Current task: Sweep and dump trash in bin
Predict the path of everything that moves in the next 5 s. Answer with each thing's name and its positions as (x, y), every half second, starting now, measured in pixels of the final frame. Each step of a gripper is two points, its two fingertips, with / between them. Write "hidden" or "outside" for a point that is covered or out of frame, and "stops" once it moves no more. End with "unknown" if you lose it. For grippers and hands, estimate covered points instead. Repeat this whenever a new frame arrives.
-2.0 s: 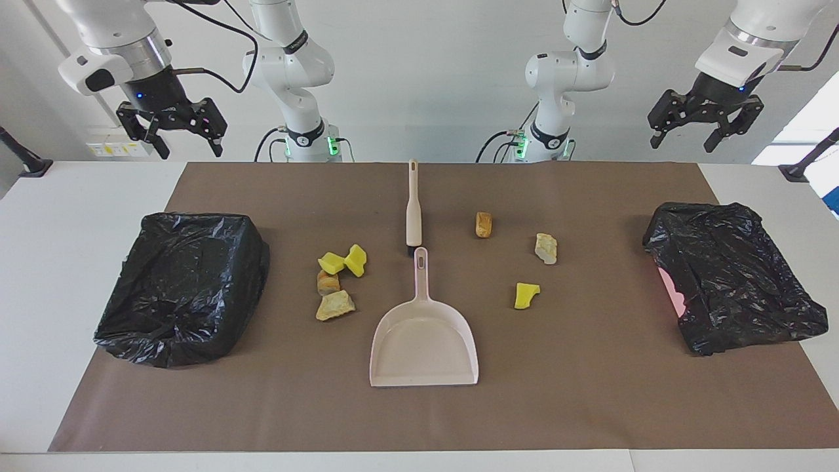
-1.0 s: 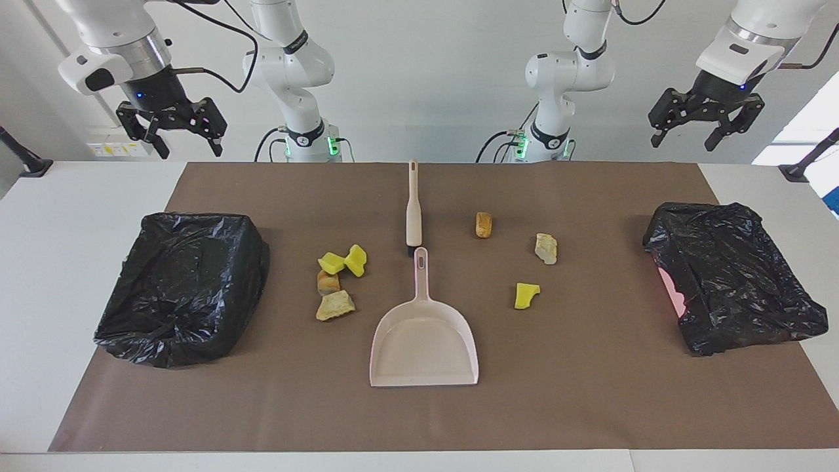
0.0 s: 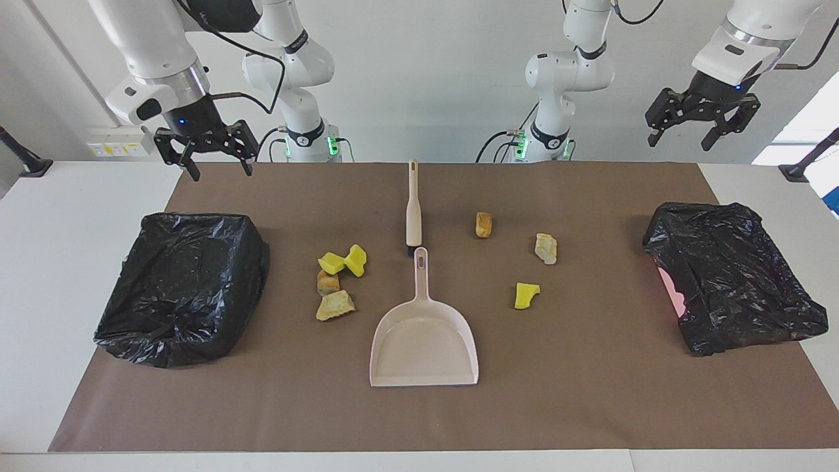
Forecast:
pink dustpan: (423, 338) (423, 338) (423, 338) (423, 338) (423, 338) (423, 338) (423, 338) (423, 342) (415, 329) (401, 285) (416, 248)
beige hand brush: (413, 215) (413, 215) (413, 215) (413, 215) hidden hidden hidden (434, 207) (477, 204) (500, 198) (538, 206)
robot's left gripper: (654, 143)/(704, 146) (575, 144)/(620, 148) (483, 162)/(521, 166) (433, 169)/(466, 172) (405, 179)/(437, 181) (401, 184)/(430, 186) (410, 187)/(420, 188) (425, 179)/(434, 179) (464, 175)/(473, 173) (477, 167)/(485, 164) (507, 182)/(514, 176)
robot's right gripper: (200, 178)/(249, 174) (248, 229)/(294, 221) (308, 265)/(350, 259) (346, 281)/(386, 277) (384, 287)/(422, 285) (396, 286)/(434, 283) (408, 287)/(426, 286) (406, 291)/(419, 289) (384, 280)/(397, 275) (357, 253)/(367, 244) (371, 228)/(377, 218)

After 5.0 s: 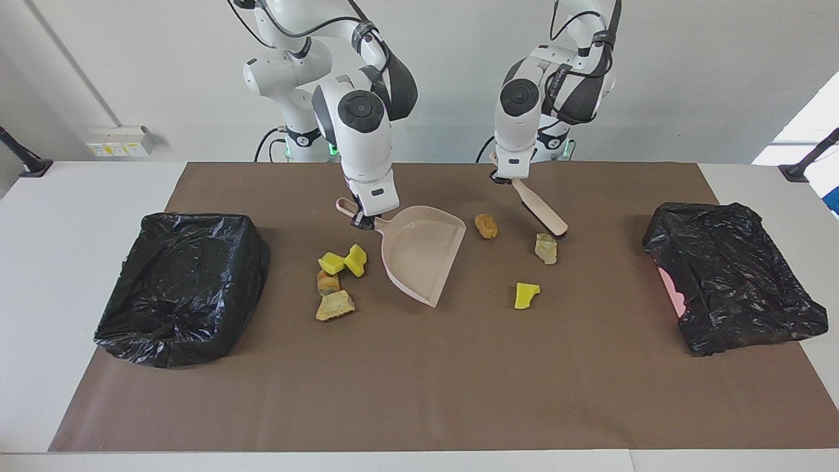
pink dustpan: (416, 248) (417, 246) (428, 245) stops
beige hand brush: (537, 206) (544, 208) (513, 210) (502, 204) (481, 195) (467, 212) (473, 217) (528, 234) (555, 245) (533, 238) (488, 225)
brown bread roll: (486, 226) (486, 226) (486, 226) (486, 226) (484, 227) (462, 243) (443, 249) stops
pale croissant piece: (545, 248) (545, 248) (528, 258) (526, 258) (526, 258) (526, 258) (526, 258) (526, 258) (526, 258) (518, 257) (473, 252)
robot's left gripper: (507, 182)/(514, 176) (518, 184)/(525, 179) (488, 185)/(496, 182) (486, 172)/(494, 169) (455, 171)/(461, 167) (446, 186)/(453, 184) (465, 181)/(474, 182) (523, 202)/(532, 202) (545, 212)/(553, 212) (516, 206)/(525, 205) (474, 192)/(482, 192)
robot's right gripper: (371, 228)/(377, 218) (372, 231)/(376, 221) (386, 234)/(389, 224) stops

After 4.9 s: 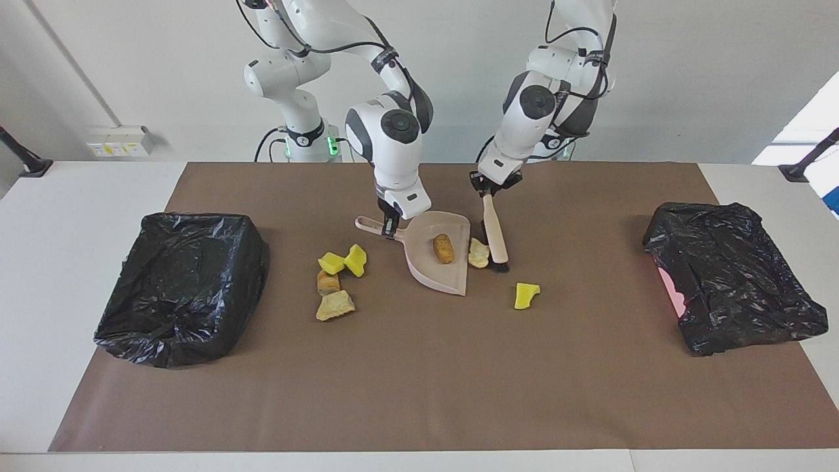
pink dustpan: (433, 248) (433, 248) (433, 248) (433, 248) (433, 248) (433, 248) (433, 248) (433, 248) (433, 248) (423, 250) (404, 248)
beige hand brush: (494, 227) (457, 214) (495, 233) (534, 262) (552, 282) (532, 272) (491, 249) (469, 234) (485, 237) (497, 240) (496, 238)
brown bread roll: (443, 248) (429, 246) (429, 246) (429, 246) (429, 246) (429, 246) (425, 245) (419, 241) (419, 241) (410, 242) (391, 240)
pale croissant piece: (478, 253) (444, 248) (450, 250) (454, 252) (454, 252) (454, 252) (447, 247) (438, 240) (445, 242) (439, 246) (422, 245)
yellow sponge piece: (526, 295) (526, 295) (526, 295) (526, 295) (526, 295) (508, 286) (473, 266) (452, 251) (462, 254) (457, 262) (440, 264)
robot's left gripper: (480, 195)/(489, 195) (451, 182)/(459, 183) (484, 199)/(493, 199) (534, 226)/(544, 228) (564, 252)/(574, 255) (549, 242)/(558, 245) (497, 216)/(505, 219) (469, 197)/(478, 199) (486, 203)/(495, 205) stops
robot's right gripper: (391, 238)/(393, 229) (391, 238)/(393, 229) (391, 238)/(393, 229) (391, 238)/(393, 229) (391, 238)/(393, 229) (391, 238)/(393, 229) (391, 238)/(393, 229) (391, 238)/(393, 229) (391, 238)/(393, 229) (383, 238)/(386, 229) (361, 232)/(366, 222)

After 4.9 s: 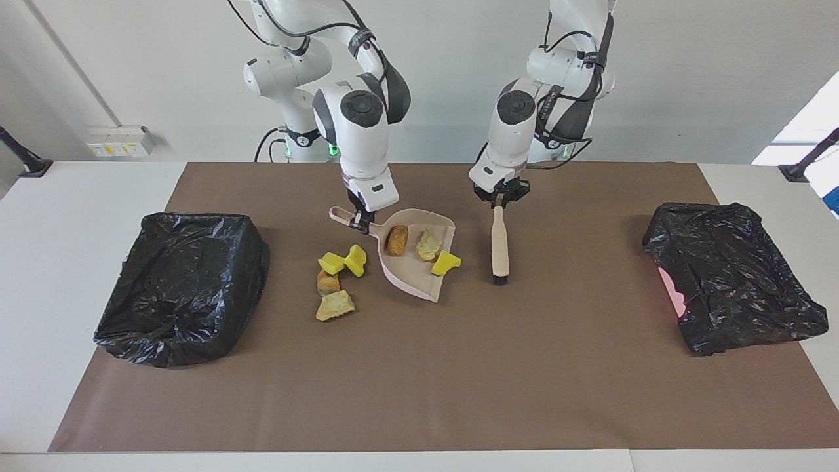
pink dustpan: (410, 248) (370, 249) (316, 250) (251, 245) (191, 241) (148, 244) (131, 248) (132, 248) (129, 243) (123, 211) (192, 222)
beige hand brush: (499, 240) (477, 230) (454, 196) (446, 186) (440, 180) stops
brown bread roll: (397, 240) (357, 241) (303, 244) (237, 241) (174, 238) (129, 239) (127, 243) (166, 247) (188, 244) (183, 236) hidden
pale croissant piece: (427, 245) (391, 245) (334, 241) (262, 231) (197, 225) (159, 230) (164, 240) (195, 243) (219, 246) (219, 246) hidden
yellow sponge piece: (446, 264) (411, 264) (349, 258) (270, 249) (201, 244) (165, 251) (172, 263) (198, 269) (199, 267) (199, 267) hidden
robot's left gripper: (492, 207)/(501, 207) (469, 200)/(478, 199) (443, 168)/(452, 168) (431, 153)/(439, 153) (432, 154)/(440, 154) (427, 161)/(452, 162) (432, 179)/(466, 183) (495, 187)/(535, 195) (571, 161)/(620, 168) (631, 143)/(684, 148) (651, 133)/(705, 137)
robot's right gripper: (365, 233)/(369, 223) (321, 232)/(327, 222) (259, 239)/(266, 228) (217, 241)/(225, 229) (133, 228)/(142, 217) (75, 226)/(83, 214) (64, 238)/(69, 226) (66, 243)/(68, 230) (63, 241)/(63, 228) (49, 194)/(52, 181) (128, 184)/(137, 174)

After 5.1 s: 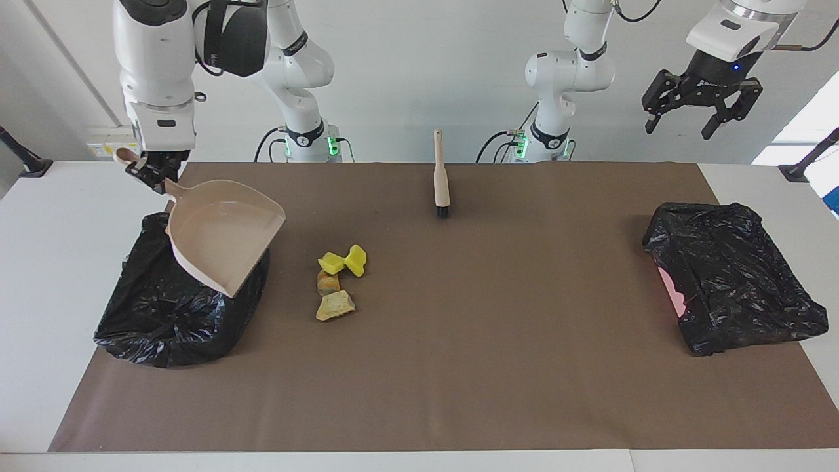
pink dustpan: (218, 229) (322, 255) (395, 284) (436, 304) (446, 316) stops
robot's left gripper: (652, 130)/(705, 135) (654, 132)/(705, 137) (650, 141)/(700, 145) (650, 140)/(700, 144) (650, 144)/(700, 148) (649, 144)/(699, 148) (650, 144)/(699, 148) (636, 160)/(685, 166) (548, 195)/(593, 202) (475, 223)/(515, 226) (431, 248)/(468, 250)
robot's right gripper: (157, 190)/(168, 181) (281, 210)/(293, 204) (374, 234)/(386, 230) (423, 258)/(435, 256) (432, 267)/(444, 266) (432, 270)/(450, 268) (417, 248)/(454, 242) (417, 181)/(451, 174) (430, 153)/(460, 146) (427, 151)/(455, 146) (428, 156)/(452, 152)

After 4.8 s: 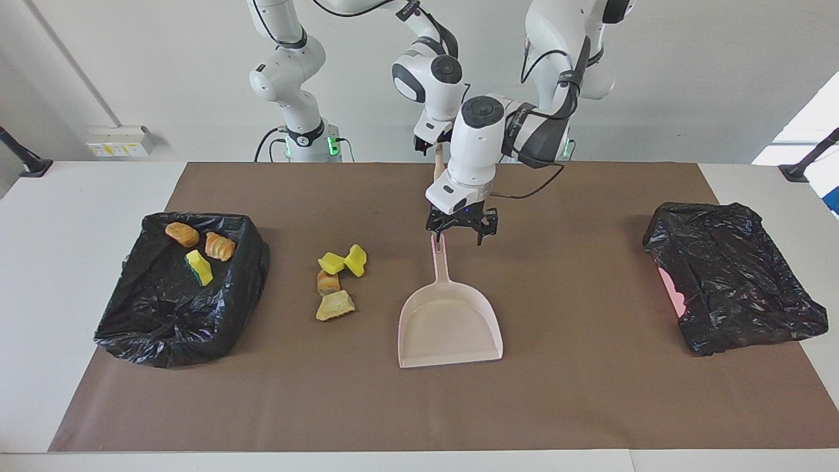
pink dustpan: (448, 320) (448, 320) (448, 320) (447, 322) (447, 313) (444, 295) (438, 277) (435, 265) (433, 257) stops
beige hand brush: (440, 180) hidden hidden (416, 174) (394, 181) (340, 201) (303, 230) (299, 250) (339, 243) (385, 235) (389, 229)
yellow sponge piece: (332, 262) (332, 262) (332, 262) (332, 262) (332, 262) (332, 262) (332, 262) (332, 262) (361, 255) (410, 252) (422, 255)
yellow and green sponge piece: (355, 260) (355, 260) (355, 260) (355, 260) (355, 260) (355, 260) (355, 260) (355, 260) (381, 256) (428, 248) (439, 245)
small golden bread piece: (328, 282) (328, 282) (328, 282) (328, 282) (328, 282) (328, 282) (328, 282) (328, 282) (359, 277) (419, 270) (440, 268)
robot's left gripper: (440, 240)/(478, 242) (426, 258)/(462, 258) (426, 263)/(459, 262) (436, 267)/(448, 266) (455, 262)/(467, 266) (478, 249)/(487, 257) (483, 245)/(489, 254) (481, 236)/(485, 245) stops
robot's right gripper: (426, 153)/(454, 149) (435, 160)/(446, 158) (436, 162)/(444, 160) (418, 154)/(426, 153) (380, 151)/(389, 150) (336, 171)/(346, 170) (283, 205)/(293, 205) (314, 220)/(324, 220) (360, 211)/(369, 210) (400, 202)/(408, 200) (360, 204)/(370, 202)

